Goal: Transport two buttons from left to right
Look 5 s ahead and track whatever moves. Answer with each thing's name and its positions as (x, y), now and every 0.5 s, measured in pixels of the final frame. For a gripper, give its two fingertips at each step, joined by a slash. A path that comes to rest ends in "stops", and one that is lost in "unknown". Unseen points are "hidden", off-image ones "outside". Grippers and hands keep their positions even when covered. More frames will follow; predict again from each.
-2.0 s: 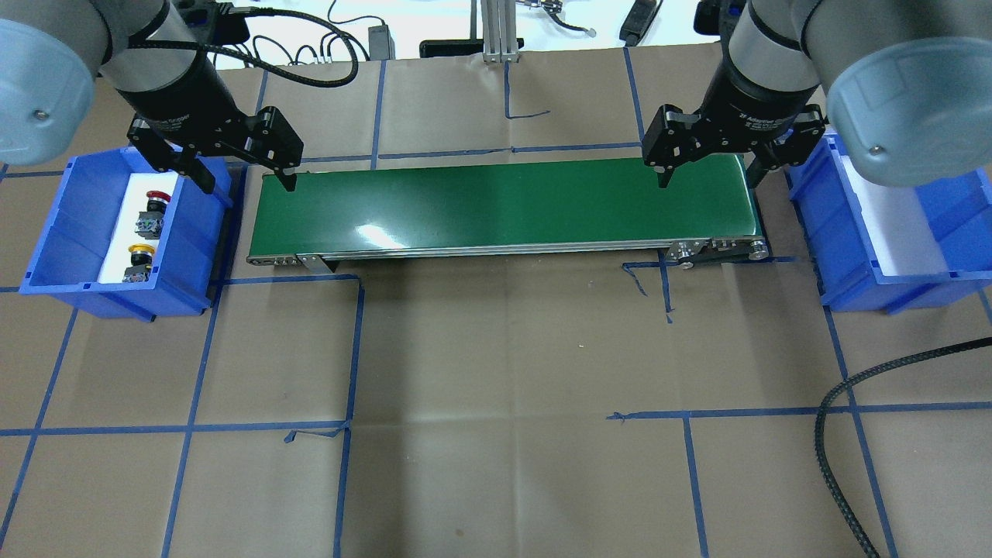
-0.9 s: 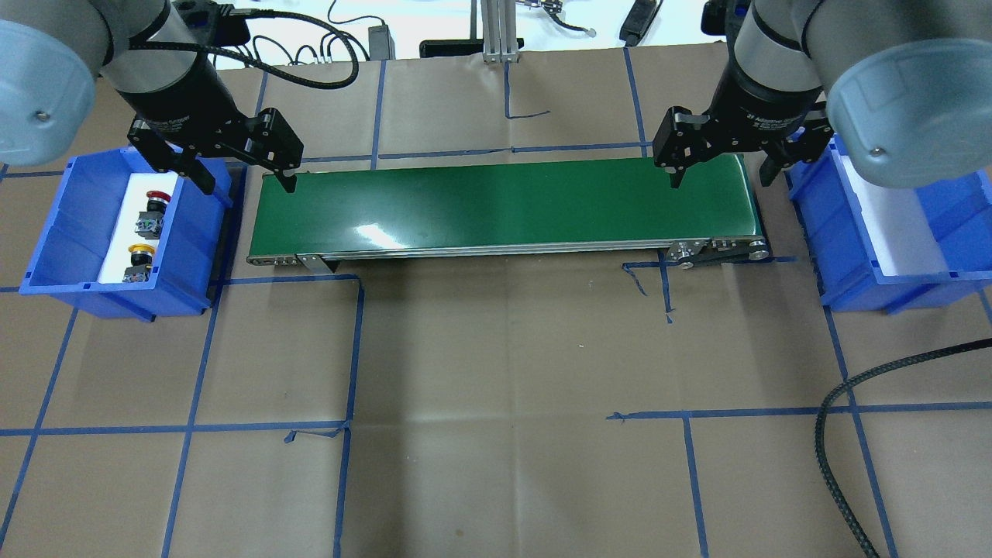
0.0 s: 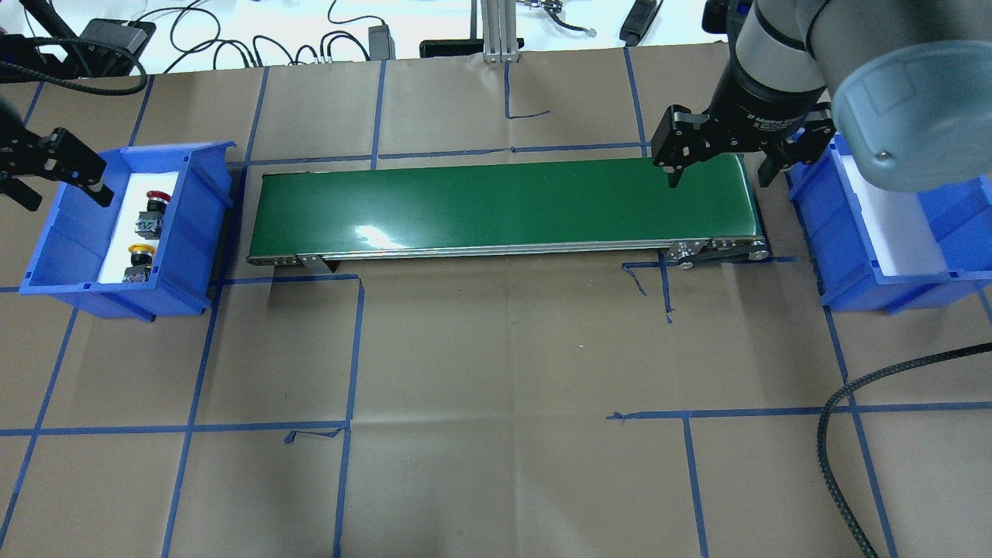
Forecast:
yellow-capped push button: (139, 263) (139, 263) (139, 263) (139, 263) (139, 263) (138, 263) (130, 250) (123, 217) (116, 184) (189, 191) (265, 200)
robot's left gripper: (42, 203)/(109, 199) (26, 214)/(87, 210) (63, 221)/(119, 218) (102, 252)/(155, 249) (115, 264)/(164, 261) (130, 267)/(157, 266) (119, 254)/(142, 253) (71, 213)/(96, 212) (103, 180)/(127, 181) (221, 175)/(245, 176) (303, 186)/(327, 186)

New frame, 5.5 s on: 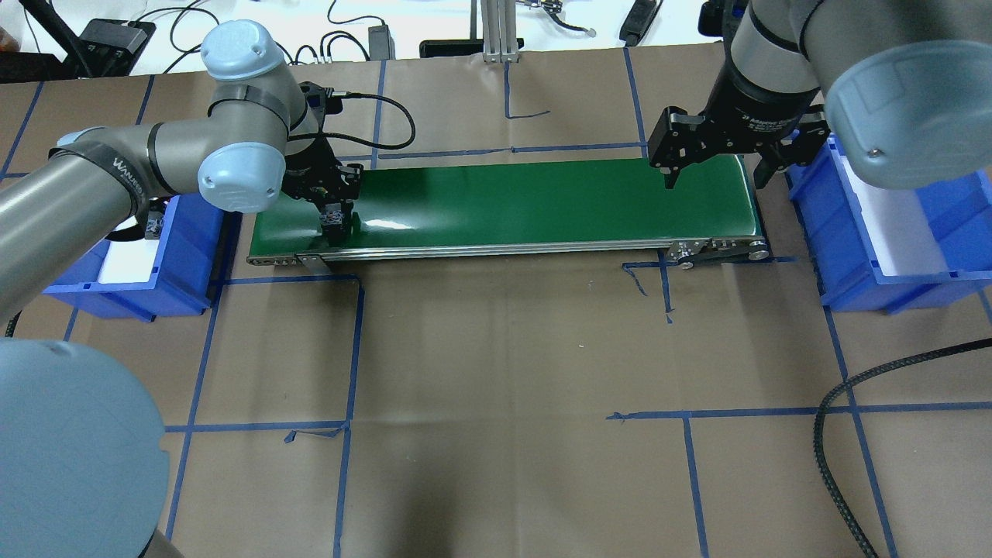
yellow-capped push button: (333, 208) (337, 208) (356, 203) (370, 203) (384, 202) (398, 201) (412, 200) (423, 200) (435, 200) (454, 199) (466, 198)
robot's left gripper: (323, 205)/(346, 205) (307, 197)/(354, 196) (272, 170)/(329, 168) (181, 127)/(243, 125) (98, 135)/(157, 137) (50, 156)/(106, 158) (70, 166)/(124, 166) (96, 184)/(148, 184) (119, 206)/(169, 206) (129, 213)/(178, 214) (136, 212)/(170, 213)

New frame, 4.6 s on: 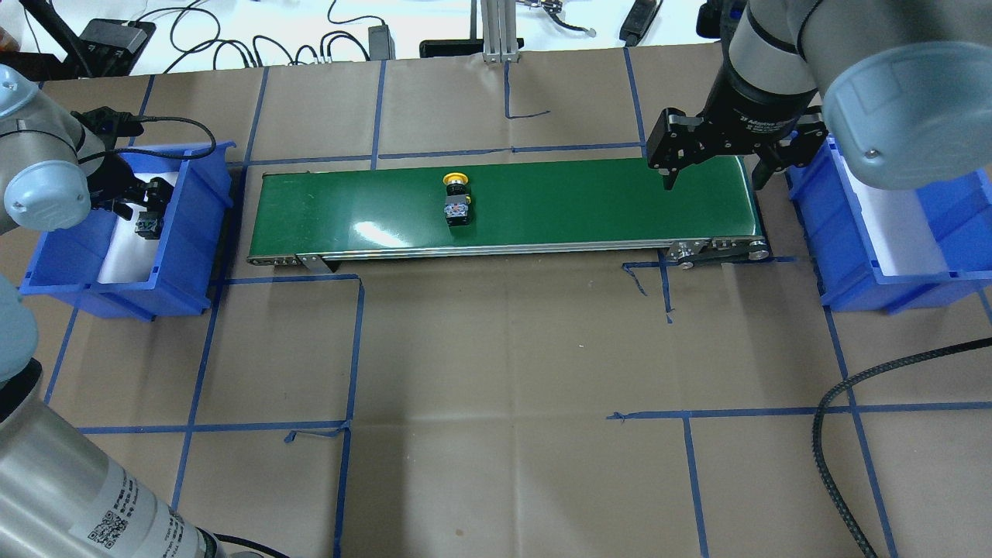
yellow-capped push button: (457, 198) (469, 198) (487, 197) (502, 196) (515, 196) (533, 195) (545, 195) (564, 194) (572, 194) (593, 192) (606, 192)
red-capped push button: (152, 215) (149, 214) (126, 200) (113, 184) (134, 171) (244, 166) (283, 177) (294, 202) (296, 211) (310, 212) (322, 212)
robot's left gripper: (129, 213)/(178, 214) (139, 211)/(166, 212) (119, 196)/(142, 196) (81, 176)/(107, 176) (122, 162)/(148, 161) (242, 160)/(268, 156) (276, 179)/(301, 175) (283, 202)/(307, 198) (284, 211)/(308, 207) (262, 197)/(315, 187) (242, 177)/(304, 167)
robot's right gripper: (670, 182)/(751, 183) (670, 182)/(751, 183) (669, 183)/(751, 183) (669, 182)/(751, 183) (666, 183)/(746, 184) (664, 184)/(745, 186) (664, 185)/(744, 186) (663, 185)/(743, 187) (662, 186)/(741, 188) (662, 186)/(741, 187) (646, 149)/(719, 150)

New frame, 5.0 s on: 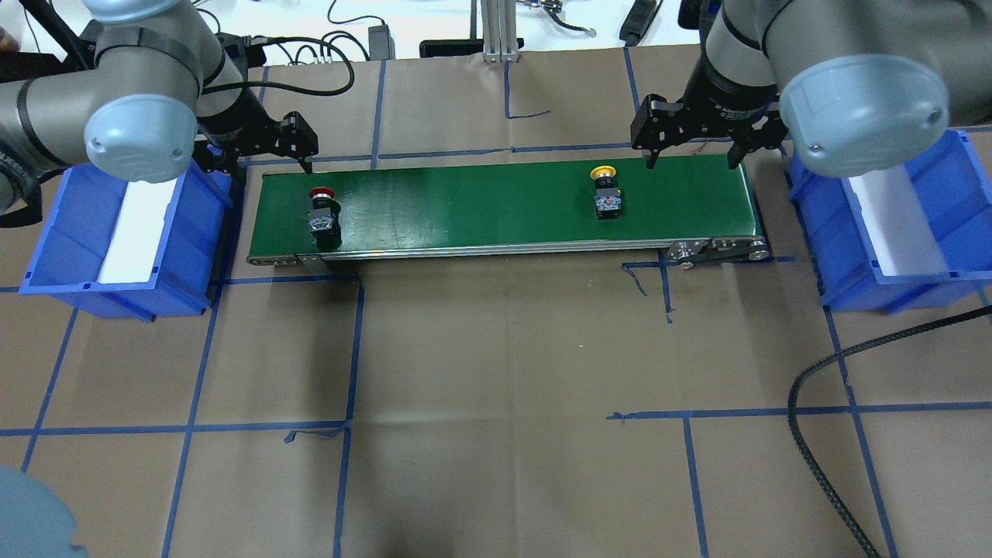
yellow-capped push button: (606, 192) (619, 192) (631, 192) (644, 191) (683, 177) (794, 129) (890, 105) (935, 152) (914, 198) (900, 213) (886, 228)
red-capped push button: (322, 212) (335, 212) (350, 212) (364, 211) (379, 211) (395, 210) (410, 209) (423, 209) (438, 208) (452, 207) (466, 206)
robot's left gripper: (242, 177)/(304, 167) (225, 193)/(299, 185) (206, 208)/(285, 204) (201, 203)/(281, 200) (201, 205)/(281, 202) (202, 204)/(281, 201) (204, 204)/(282, 201) stops
robot's right gripper: (645, 147)/(717, 148) (626, 148)/(688, 149) (619, 171)/(676, 172) (625, 186)/(669, 186) (650, 168)/(673, 169) (728, 104)/(755, 105) (887, 93)/(915, 91) (916, 147)/(943, 145) (893, 197)/(917, 196) (874, 220)/(897, 219) (870, 226)/(897, 224)

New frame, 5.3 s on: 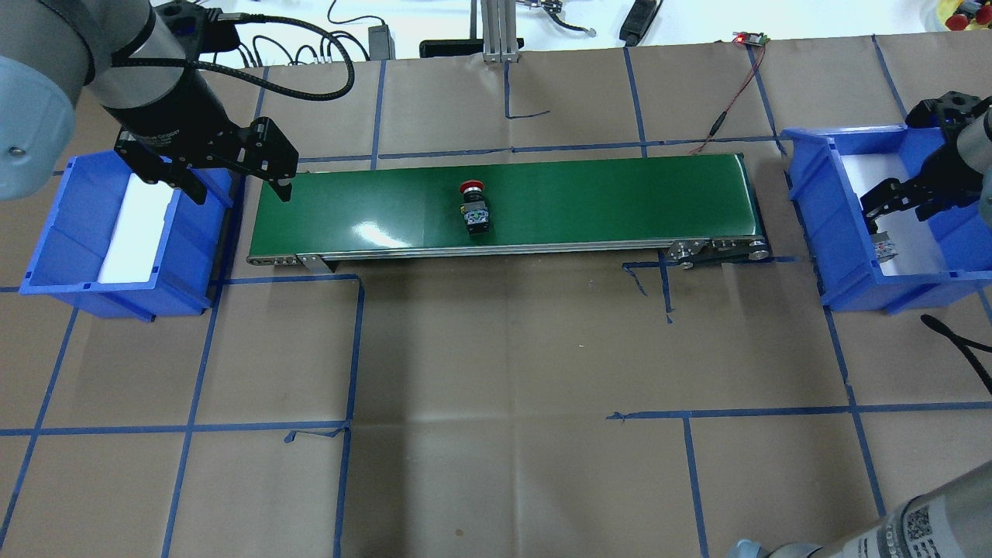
red-capped push button: (474, 206) (489, 205) (502, 205) (512, 205) (528, 203) (541, 203) (558, 202) (576, 201) (593, 201) (607, 200) (622, 200)
robot's right gripper: (867, 217)/(915, 214) (897, 151)/(961, 144) (847, 77)/(914, 65) (712, 62)/(777, 47) (650, 92)/(715, 87) (640, 113)/(702, 112) (625, 129)/(686, 129) (617, 141)/(676, 140) (612, 161)/(671, 160) (608, 177)/(665, 177) (597, 190)/(652, 190)

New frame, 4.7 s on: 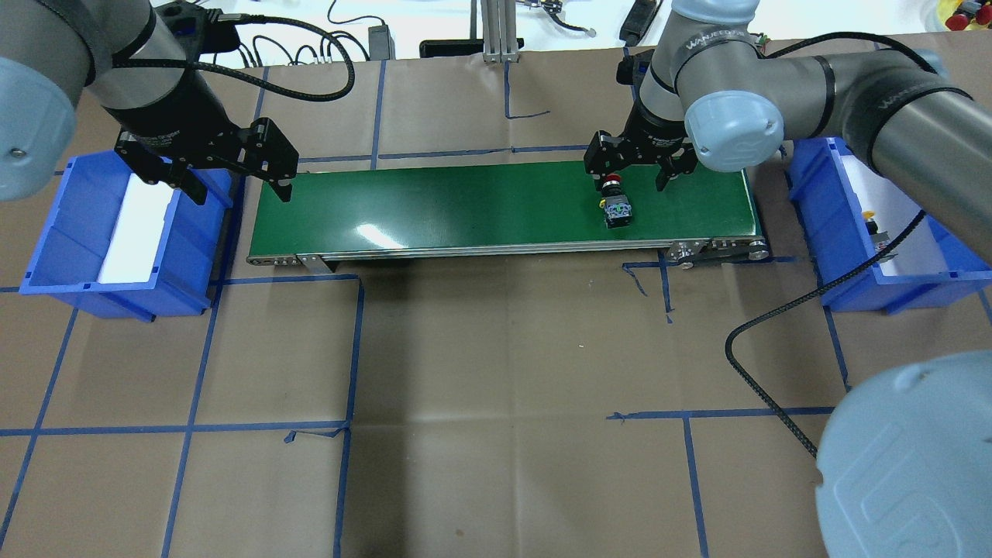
red-capped push button: (614, 200) (630, 200) (642, 200) (689, 174) (791, 120) (845, 115) (861, 138) (878, 160) (871, 169) (862, 172) (860, 172)
robot's right gripper: (600, 184)/(657, 185) (597, 197)/(651, 197) (616, 212)/(661, 208) (669, 191)/(695, 186) (764, 130)/(793, 126) (911, 101)/(943, 96) (896, 147)/(923, 143) (861, 173)/(886, 170) (853, 179)/(877, 176) (848, 172)/(895, 165) (871, 133)/(933, 123)

